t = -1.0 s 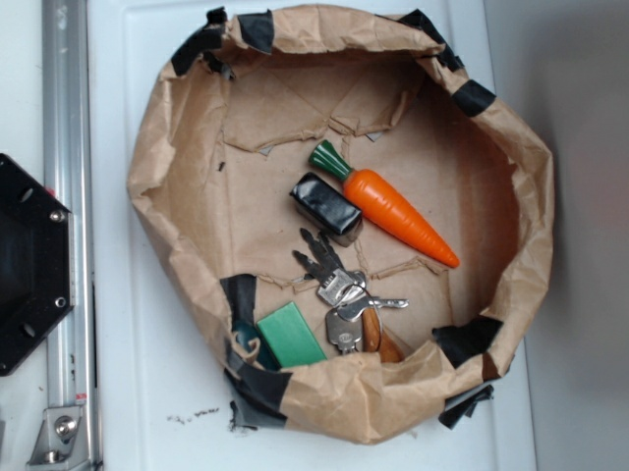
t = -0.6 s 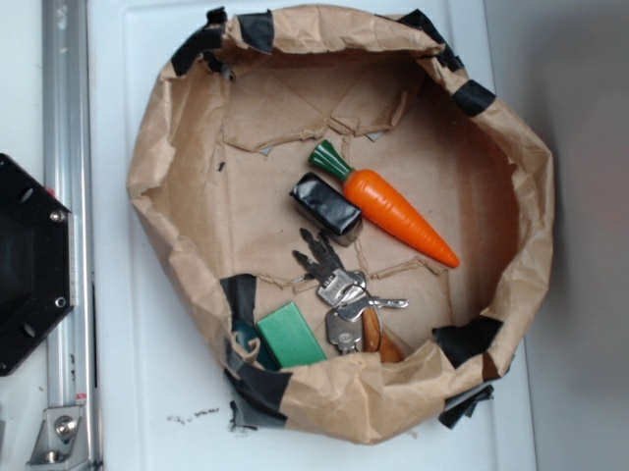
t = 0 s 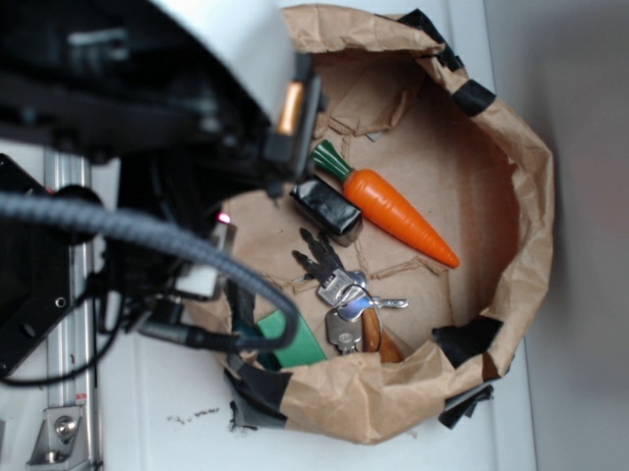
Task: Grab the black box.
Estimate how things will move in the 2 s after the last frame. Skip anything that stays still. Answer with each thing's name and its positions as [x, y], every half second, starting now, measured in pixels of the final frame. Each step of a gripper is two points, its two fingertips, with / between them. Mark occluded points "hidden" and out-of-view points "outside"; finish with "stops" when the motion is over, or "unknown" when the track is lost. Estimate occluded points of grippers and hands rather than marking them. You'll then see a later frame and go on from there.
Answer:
orange toy carrot: [387, 206] [387, 206] [392, 210] [403, 219] [411, 225]
bunch of keys with wooden fob: [350, 303] [350, 303] [350, 303] [362, 308] [374, 312]
black robot gripper: [177, 186]/[258, 175] [224, 182]/[293, 170] [286, 195]/[346, 181] [319, 216]/[371, 200] [322, 185]/[368, 173]

